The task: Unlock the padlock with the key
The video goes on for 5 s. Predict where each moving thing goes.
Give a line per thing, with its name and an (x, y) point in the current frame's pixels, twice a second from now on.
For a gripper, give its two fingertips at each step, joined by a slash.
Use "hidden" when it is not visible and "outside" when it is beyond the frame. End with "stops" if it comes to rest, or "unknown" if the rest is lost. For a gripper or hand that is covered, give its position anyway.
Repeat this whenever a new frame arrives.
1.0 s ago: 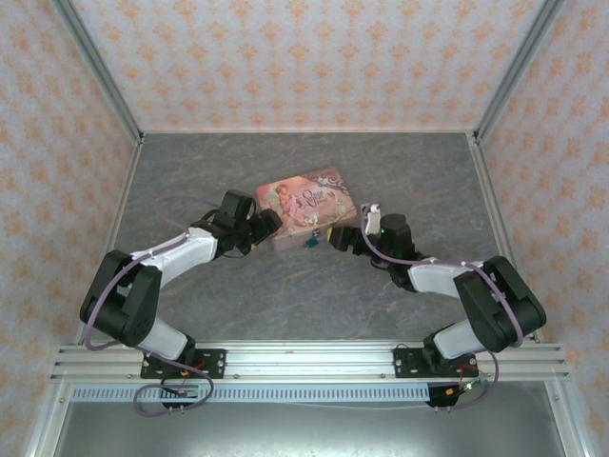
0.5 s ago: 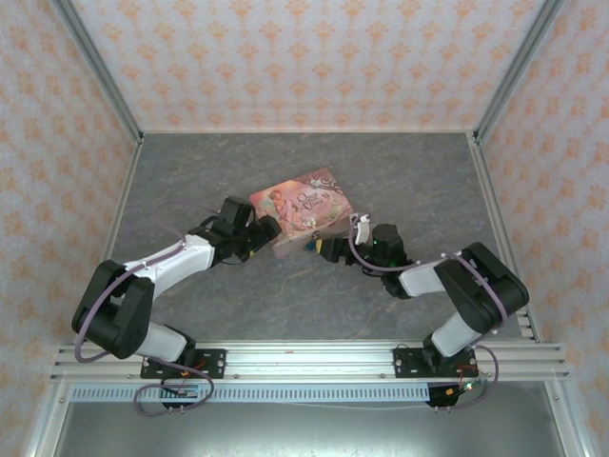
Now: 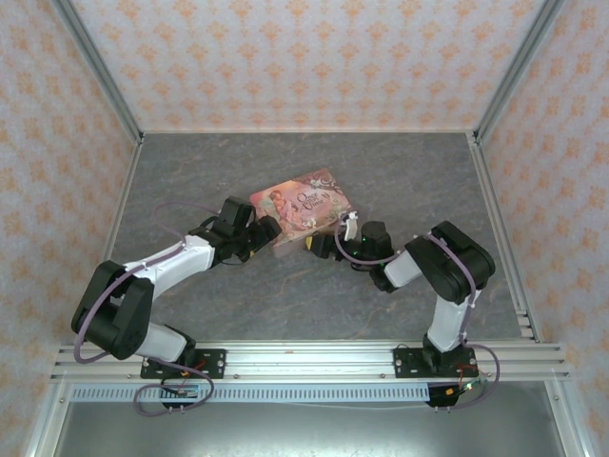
small teal padlock with key: hidden hidden (309, 245) (310, 245) (311, 246) (313, 244) (316, 241) (317, 240) (320, 234) (324, 229) (339, 228)
robot's left gripper: (257, 246)/(276, 231) (256, 247)/(276, 231) (256, 247)/(276, 232) (255, 247)/(275, 232) (255, 247)/(275, 232) (255, 247)/(275, 232) (256, 248)/(276, 233) (257, 248)/(276, 233) (260, 250)/(280, 235) (255, 253)/(276, 236) (231, 241)/(256, 222)
robot's right gripper: (308, 240)/(321, 238) (306, 239)/(314, 238) (308, 240)/(313, 240) (311, 242)/(313, 242) (313, 242)/(313, 242) (315, 240)/(315, 240) (321, 236)/(321, 236) (322, 234)/(322, 234) (325, 228)/(325, 228) (330, 225)/(330, 225) (344, 224)/(344, 224)

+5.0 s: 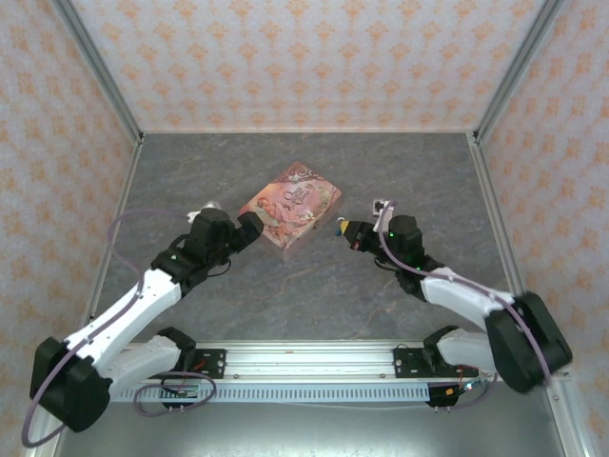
small teal padlock with key: (339, 228) (359, 244) (357, 276) (354, 287) stops
robot's left gripper: (232, 241)/(257, 222) (209, 243)/(236, 224) (206, 244)/(235, 225) (206, 245)/(235, 226) (207, 246)/(235, 226) (204, 241)/(233, 222) (167, 223)/(205, 209) (169, 227)/(204, 219) (168, 223)/(202, 215) (177, 212)/(210, 206) (177, 213)/(210, 207)
robot's right gripper: (344, 224)/(344, 224) (364, 237)/(364, 237) (362, 279)/(362, 279) (356, 280)/(356, 280) (352, 280)/(356, 281) (362, 245)/(374, 247) (391, 222)/(428, 225) (412, 224)/(445, 231) (408, 212)/(441, 218) (413, 205)/(445, 213) (412, 207)/(444, 214)

